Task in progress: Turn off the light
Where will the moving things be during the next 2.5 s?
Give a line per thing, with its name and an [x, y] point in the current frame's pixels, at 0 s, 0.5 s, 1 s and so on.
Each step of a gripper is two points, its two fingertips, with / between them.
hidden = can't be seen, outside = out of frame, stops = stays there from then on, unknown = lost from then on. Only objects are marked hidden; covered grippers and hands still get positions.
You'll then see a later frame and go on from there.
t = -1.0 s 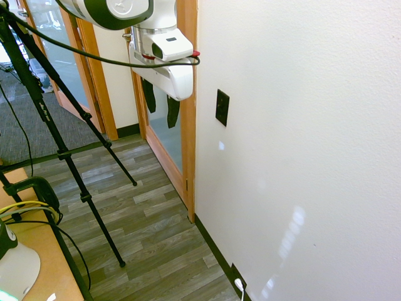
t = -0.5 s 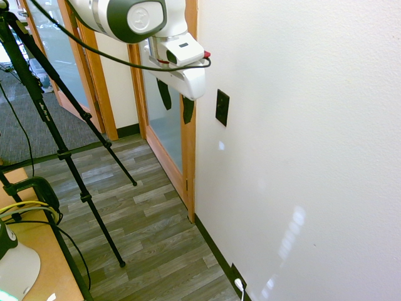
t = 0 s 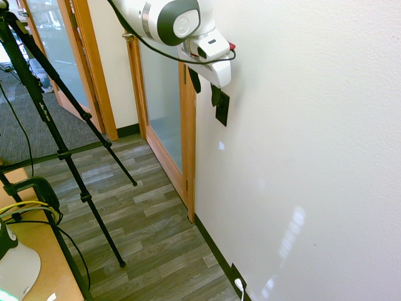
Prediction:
gripper: [215, 104]/[200, 93] [224, 111]/[212, 99] [222, 111]/[214, 101] [222, 108]/[218, 104] [220, 105]/[219, 104] [219, 110]/[219, 110]

